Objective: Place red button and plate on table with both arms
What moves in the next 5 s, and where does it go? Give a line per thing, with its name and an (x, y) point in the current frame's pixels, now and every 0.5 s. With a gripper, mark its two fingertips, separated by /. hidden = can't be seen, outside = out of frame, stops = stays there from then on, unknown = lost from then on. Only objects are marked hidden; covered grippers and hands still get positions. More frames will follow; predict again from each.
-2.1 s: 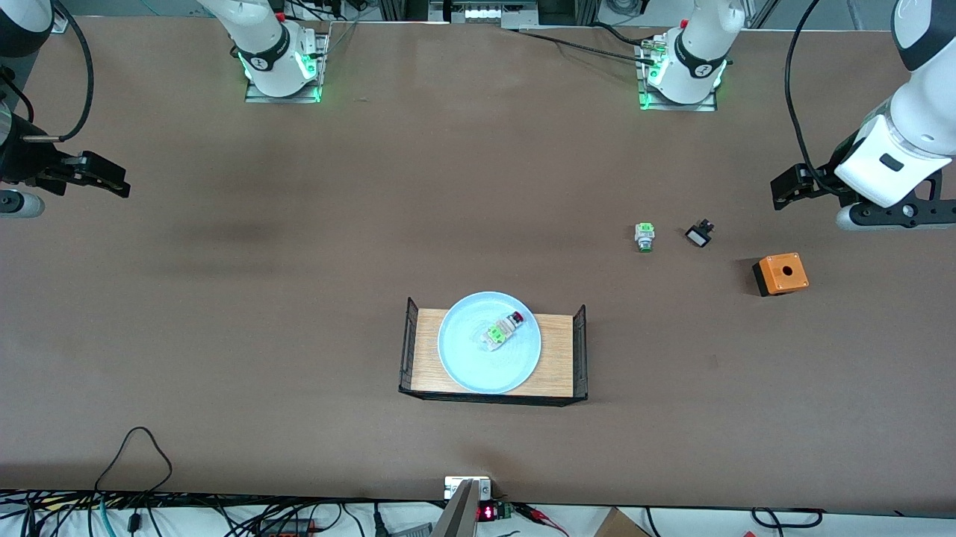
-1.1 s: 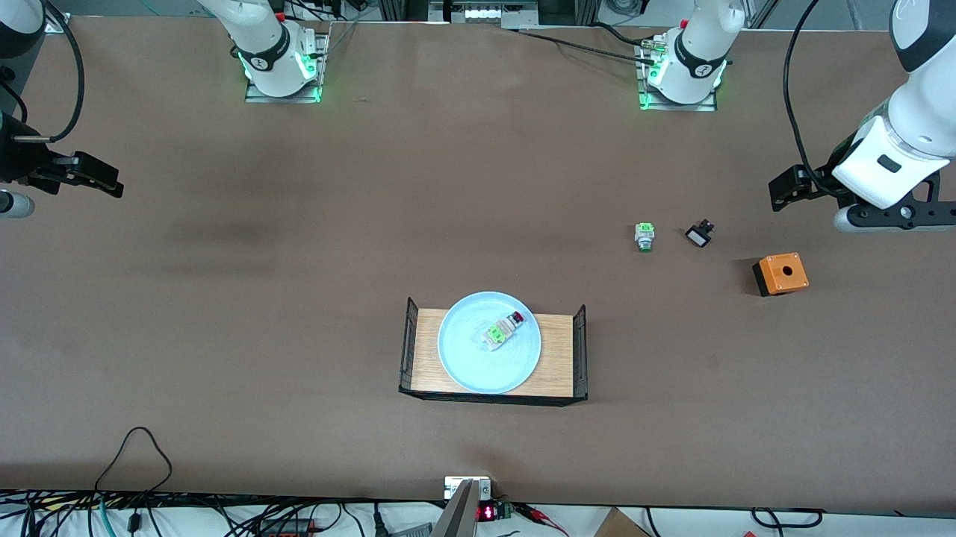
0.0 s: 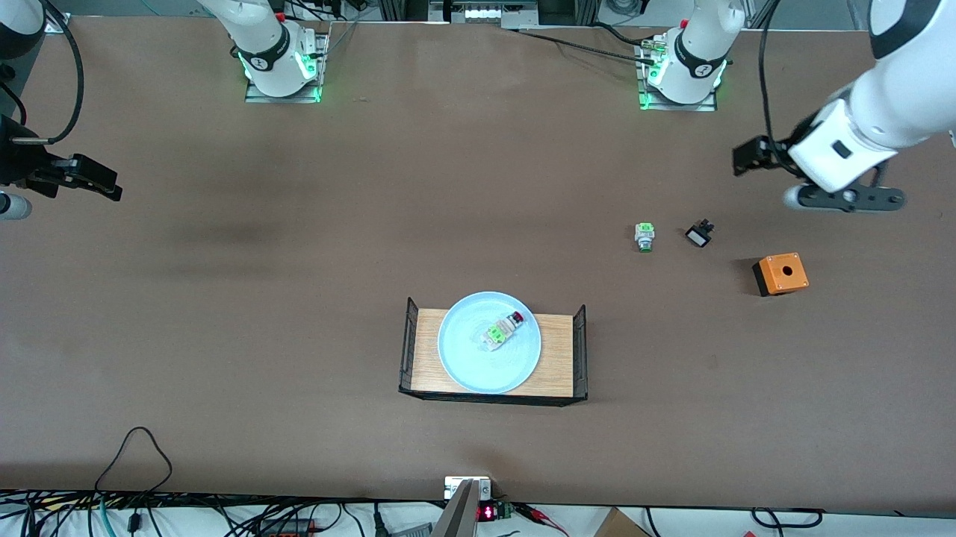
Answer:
red button with white and green body: (503, 330) (503, 330) (503, 330) (503, 330) (503, 330) (503, 330) (503, 330) (503, 330) (514, 322) (585, 303) (682, 284)
robot's left gripper: (740, 172)/(797, 175) (652, 153)/(706, 167) (548, 203)/(596, 229) (487, 264)/(531, 293) (478, 307)/(518, 336) (477, 315)/(514, 345) (479, 321)/(512, 347) (486, 330)/(502, 342) (480, 322)/(498, 335) (570, 293)/(592, 304) (667, 270)/(686, 286)

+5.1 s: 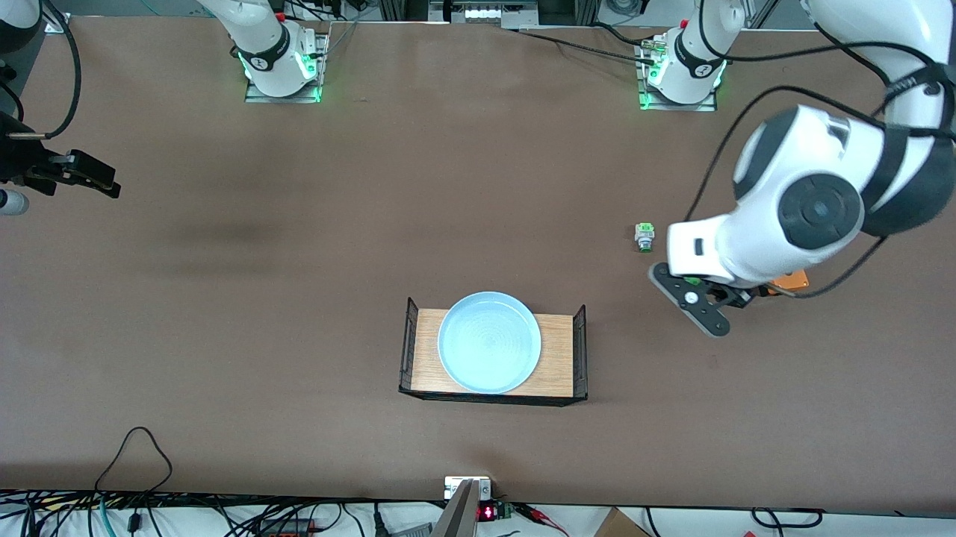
red button with white and green body: (698, 280) hidden (706, 300) stops
robot's left gripper: (680, 271)/(698, 288) (712, 288)/(723, 305) (702, 297)/(711, 312) (693, 299)/(703, 314) (691, 290)/(714, 324) (715, 262)/(745, 297) (733, 244)/(781, 270) (732, 239)/(793, 256) (748, 238)/(812, 249) (761, 235)/(825, 242) (778, 221)/(840, 219)
robot's right gripper: (56, 190)/(115, 193) (54, 191)/(114, 193) (58, 192)/(117, 194) (131, 184)/(182, 199) (255, 178)/(299, 198) (345, 198)/(379, 227) (410, 226)/(442, 255) (437, 257)/(460, 290) (436, 270)/(456, 304) (433, 287)/(450, 321) (440, 287)/(456, 322)

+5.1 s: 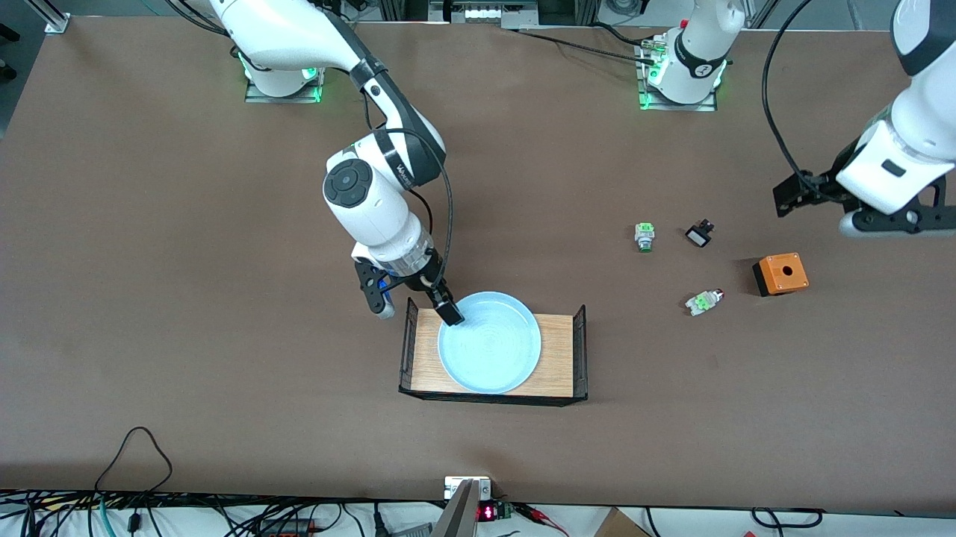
light blue plate: (490, 342) (490, 342) (490, 341) (489, 338) (481, 343) (490, 340) (487, 323) (442, 304) (375, 290) (307, 275) (264, 250)
robot's right gripper: (441, 287)/(458, 321) (447, 290)/(460, 318) (453, 297)/(461, 314) (457, 300)/(462, 310) (462, 304)/(463, 305) (466, 301)/(467, 302) (470, 283)/(471, 284) (422, 259)/(423, 261) (329, 256)/(331, 256) (259, 260)/(260, 261) (213, 240)/(214, 240)

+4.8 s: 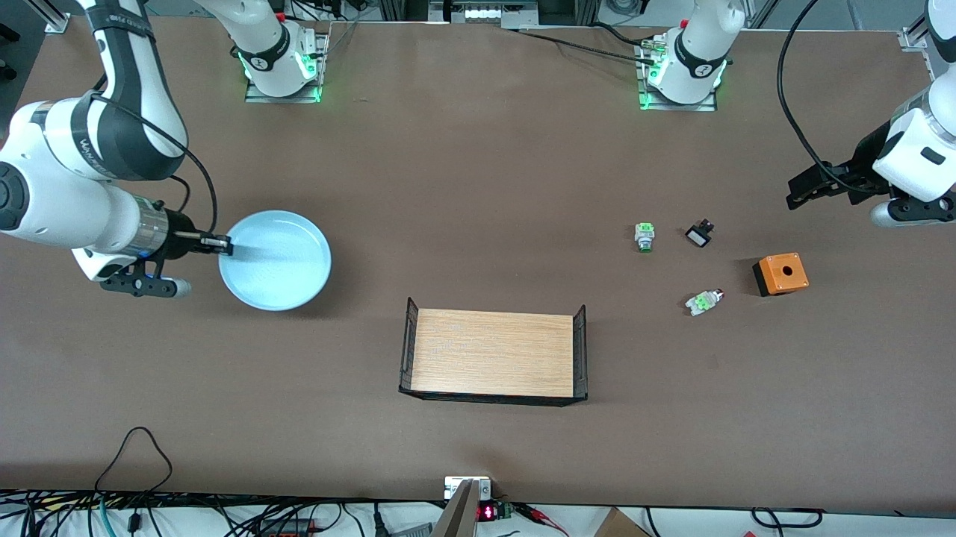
light blue plate: (275, 260) (251, 239) (247, 229) (250, 217) stops
robot's right gripper: (226, 249)/(228, 249) (204, 235)/(205, 235) (203, 232)/(204, 232) (207, 222)/(208, 222) (208, 220)/(209, 219) (212, 219)/(213, 219) (208, 226)/(222, 220) (170, 228)/(207, 221) (183, 236)/(223, 236) (117, 236)/(167, 235) (82, 215)/(138, 215)

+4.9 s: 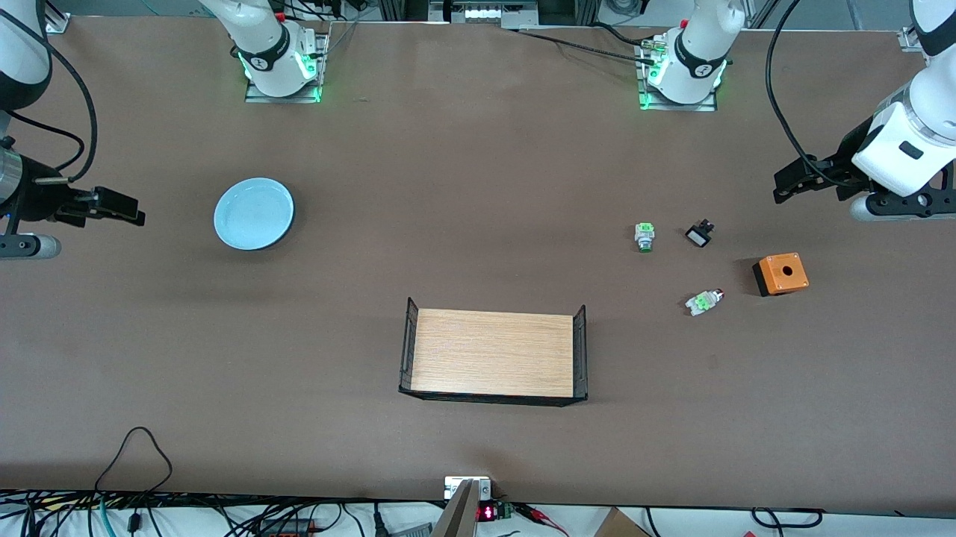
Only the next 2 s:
robot's right gripper: (86, 221)/(141, 220) (78, 209)/(138, 210) (78, 200)/(136, 203) (77, 202)/(136, 205) (60, 202)/(121, 205)

